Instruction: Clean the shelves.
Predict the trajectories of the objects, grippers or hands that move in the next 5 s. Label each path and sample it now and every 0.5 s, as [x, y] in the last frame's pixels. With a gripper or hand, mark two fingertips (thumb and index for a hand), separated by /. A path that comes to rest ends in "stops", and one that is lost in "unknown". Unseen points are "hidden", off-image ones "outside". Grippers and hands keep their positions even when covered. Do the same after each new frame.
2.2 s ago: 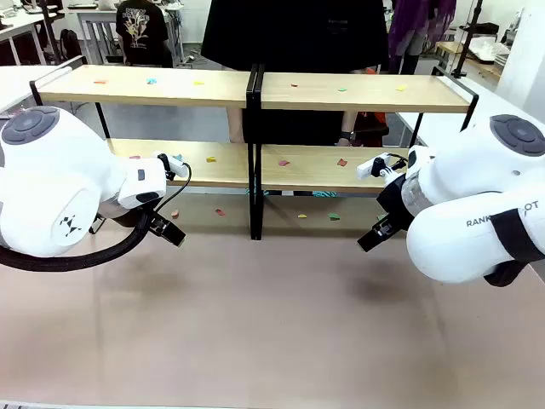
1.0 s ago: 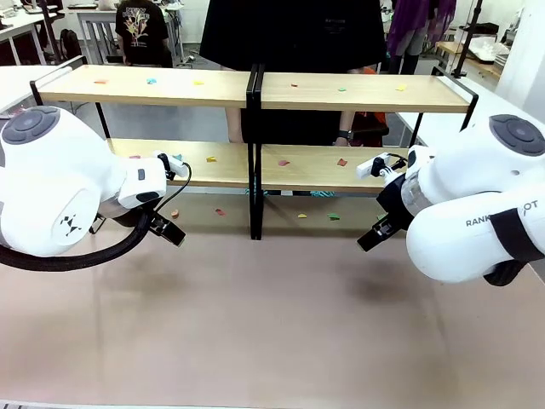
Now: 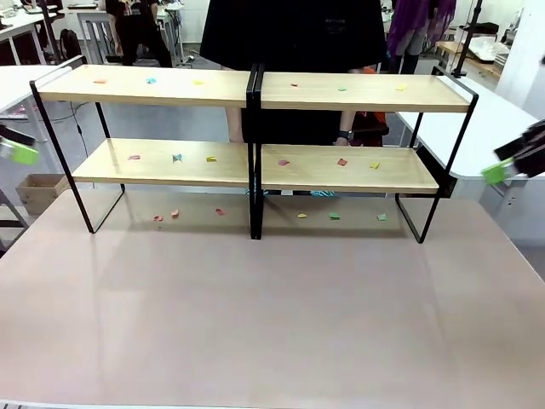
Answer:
turquoise microfiber duster: [262, 194] [262, 194] [267, 170] [272, 139] [255, 65] [237, 3] hidden [221, 5] [206, 8] [192, 20] [183, 27]
left gripper: [37, 158]/[35, 155] [39, 104]/[38, 101] [30, 84]/[28, 81] [17, 73]/[15, 70] [12, 67]/[10, 65] [12, 67]/[10, 65] [12, 72]/[10, 69] [12, 76]/[10, 74] stops
right gripper: [485, 178]/[484, 174] [486, 154]/[484, 149] [483, 143]/[481, 138] [480, 135]/[477, 130] [484, 115]/[482, 110] [489, 88]/[487, 83] [492, 70]/[490, 65] [496, 64]/[495, 60] stops
hand on the left: [247, 173]/[242, 183] [247, 173]/[242, 183] [246, 150]/[241, 160] [246, 121]/[240, 130] outside outside outside [219, 3]/[230, 10] [214, 16]/[231, 26] [213, 25]/[229, 35] [213, 28]/[228, 37]

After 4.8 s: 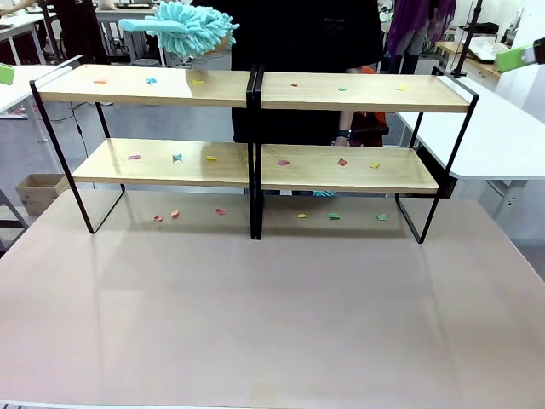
turquoise microfiber duster: [184, 29] [182, 25] [187, 20] [186, 20] [184, 20] [184, 20] [186, 20] [191, 17] [194, 12] [174, 8] [126, 10]
turquoise microfiber duster: [324, 196] [324, 196] [324, 196] [324, 196] [324, 196] [324, 196] [324, 196] [325, 196] [326, 196] [332, 196] [340, 196]
left gripper: [13, 77]/[11, 74] [13, 76]/[11, 73] [85, 20]/[83, 18] [99, 26]/[98, 23] [127, 37]/[128, 31] [139, 46]/[143, 19] [163, 46]/[169, 7] [177, 29]/[182, 7] [181, 19]/[186, 10] [165, 13]/[169, 6] [97, 26]/[102, 19]
hand on the left: [213, 30]/[227, 39] [213, 26]/[228, 34] [215, 22]/[230, 30] [215, 22]/[230, 29] [215, 22]/[229, 28] [215, 22]/[229, 28] [215, 22]/[230, 28] [217, 21]/[233, 27] [225, 10]/[239, 12] [240, 58]/[246, 62] [246, 148]/[242, 158]
hand on the right: [332, 166]/[336, 177] [332, 166]/[336, 177] [332, 166]/[336, 177] [332, 166]/[336, 177] [332, 166]/[336, 177] [332, 166]/[336, 177] [332, 166]/[336, 177] [332, 166]/[336, 177] [333, 166]/[336, 177] [339, 167]/[343, 178] [346, 169]/[349, 180]

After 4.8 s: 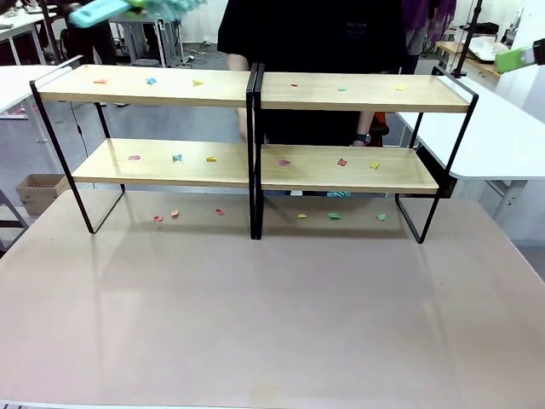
turquoise microfiber duster: [146, 3] [95, 20] [98, 36] [119, 19] [159, 6] [175, 1] [175, 2] [170, 4] [82, 7] [23, 11] [5, 15]
turquoise microfiber duster: [339, 196] [341, 196] [340, 196] [322, 196] [308, 183] [304, 181] [303, 117] [304, 39] [298, 51] [331, 58] [397, 60]
left gripper: [140, 7]/[144, 1] [33, 54]/[38, 46] [29, 72]/[36, 63] [65, 10]/[70, 3] outside outside [152, 3]/[156, 0] [153, 9]/[158, 3] [78, 12]/[83, 6] outside outside
hand on the left: [250, 136]/[246, 147] [240, 166]/[235, 176] [241, 185]/[238, 193] [245, 173]/[242, 184] [291, 146]/[283, 155] [306, 136]/[299, 143] [269, 142]/[265, 151] [246, 147]/[242, 158] [246, 147]/[242, 158] [247, 143]/[243, 155] [248, 141]/[245, 153]
hand on the right: [347, 168]/[350, 179] [344, 171]/[348, 182] [341, 176]/[345, 186] [342, 168]/[345, 179] [332, 153]/[335, 162] [318, 141]/[320, 150] [319, 94]/[321, 103] [324, 37]/[322, 48] [316, 28]/[320, 39] [329, 26]/[338, 33] [359, 34]/[371, 35]

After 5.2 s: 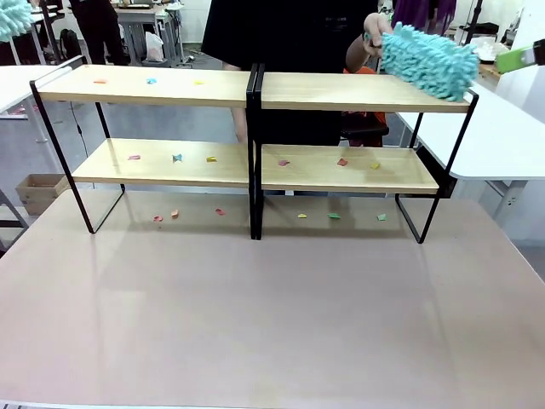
turquoise microfiber duster: [4, 17] [4, 17] [4, 17] [4, 17] [21, 10] [132, 30] [158, 40] [183, 43] [176, 68] [165, 82] [121, 76]
turquoise microfiber duster: [425, 60] [421, 61] [432, 56] [373, 145] [337, 193] [336, 193] [332, 194] [330, 194] [305, 181] [308, 149] [305, 181]
yellow paper scrap: [301, 216] [301, 216] [301, 216] [301, 216] [301, 216] [301, 216] [301, 216] [301, 216] [301, 216] [301, 216] [313, 216]
left gripper: outside outside outside outside outside [118, 56]/[122, 48] [146, 71]/[151, 63] [175, 80]/[180, 74] [166, 107]/[171, 101] [148, 124]/[154, 118] [101, 118]/[107, 112]
hand on the left: [249, 141]/[245, 153] [249, 143]/[245, 154] [247, 147]/[243, 158] [244, 157]/[238, 168] [237, 171]/[232, 182] [229, 183]/[226, 191] [223, 182]/[218, 190] [225, 172]/[220, 182] [246, 152]/[242, 162] [250, 143]/[245, 153] [249, 143]/[245, 153]
hand on the right: [371, 38]/[385, 38] [366, 48]/[381, 43] [372, 59]/[387, 55] [351, 131]/[361, 130] [329, 162]/[335, 170] [329, 167]/[335, 176] [328, 175]/[333, 185] [327, 164]/[332, 175] [326, 143]/[332, 152] [323, 120]/[330, 131] [310, 138]/[318, 145]

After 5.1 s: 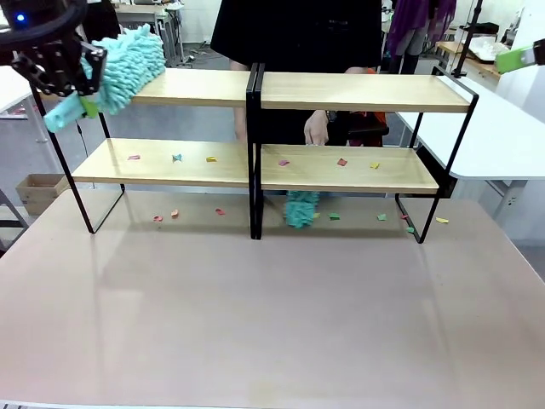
turquoise microfiber duster: [112, 75] [56, 48] [9, 21] [3, 5] hidden [37, 78] [33, 126] [30, 155] [32, 155] [37, 173] [50, 216]
turquoise microfiber duster: [304, 187] [353, 190] [391, 191] [377, 183] [337, 168] [343, 178] [366, 183] [369, 177] [352, 174] [344, 184] [332, 175]
orange paper scrap: hidden hidden [57, 132] [75, 229] stops
yellow paper scrap: [315, 216] hidden hidden [415, 220] stops
green paper scrap: [334, 216] hidden hidden hidden [409, 214] stops
light green paper scrap: [381, 216] hidden hidden hidden [364, 213] [369, 213] [391, 214] [405, 214] stops
hand on the left: [249, 143]/[245, 153] [249, 143]/[245, 153] [249, 143]/[246, 153] [251, 142]/[247, 152] [254, 138]/[250, 148] [256, 137]/[253, 147] [252, 141]/[249, 151] [249, 144]/[245, 154] [245, 152]/[241, 163] [241, 163]/[236, 173] [243, 161]/[238, 171]
hand on the right: [307, 141]/[316, 148] [333, 144]/[346, 150] [353, 146]/[370, 151] [348, 142]/[367, 148] [340, 135]/[352, 144] [351, 148]/[358, 156] [355, 145]/[366, 151] [355, 139]/[368, 145] [347, 144]/[358, 152] [343, 155]/[349, 164] [341, 145]/[348, 154]

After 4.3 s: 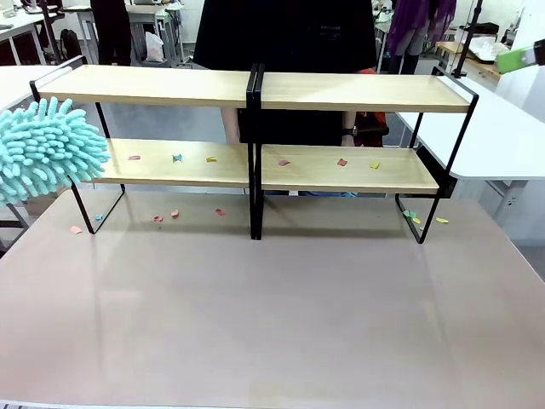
turquoise microfiber duster: [32, 155] [45, 199] [58, 243] [67, 275] [64, 264] [61, 252] [47, 239] [26, 225] [17, 220] [41, 201] [67, 211]
turquoise microfiber duster: [349, 187] [337, 178] [325, 169] [314, 160] [308, 152] [301, 144] [334, 141] [392, 141] [387, 130] [352, 167] [347, 189]
pink paper scrap: [284, 162] [284, 162] [284, 162] [285, 162] [295, 164] [304, 165] [342, 183] [399, 210] [422, 221] stops
red paper scrap: [342, 162] [342, 162] [342, 162] [342, 162] [342, 162] [342, 162] [364, 175] [399, 197] [411, 205] stops
yellow paper scrap: [375, 165] [375, 165] [375, 165] [375, 165] [375, 165] [375, 165] [394, 180] [426, 206] [439, 216] stops
hand on the left: [241, 164]/[236, 174] [242, 162]/[237, 172] [243, 160]/[239, 170] [245, 157]/[241, 168] [246, 152]/[242, 162] [248, 147]/[244, 157] [248, 145]/[245, 155] [248, 145]/[245, 155] [247, 147]/[244, 158] [243, 161]/[238, 171] [240, 178]/[237, 187]
hand on the right: [343, 158]/[350, 168] [342, 149]/[348, 158] [341, 139]/[347, 148] [338, 129]/[344, 139] [329, 118]/[336, 128] [320, 107]/[327, 118] [331, 106]/[339, 114] [354, 111]/[364, 116] [356, 108]/[368, 111] [345, 136]/[355, 143] [342, 164]/[349, 173]

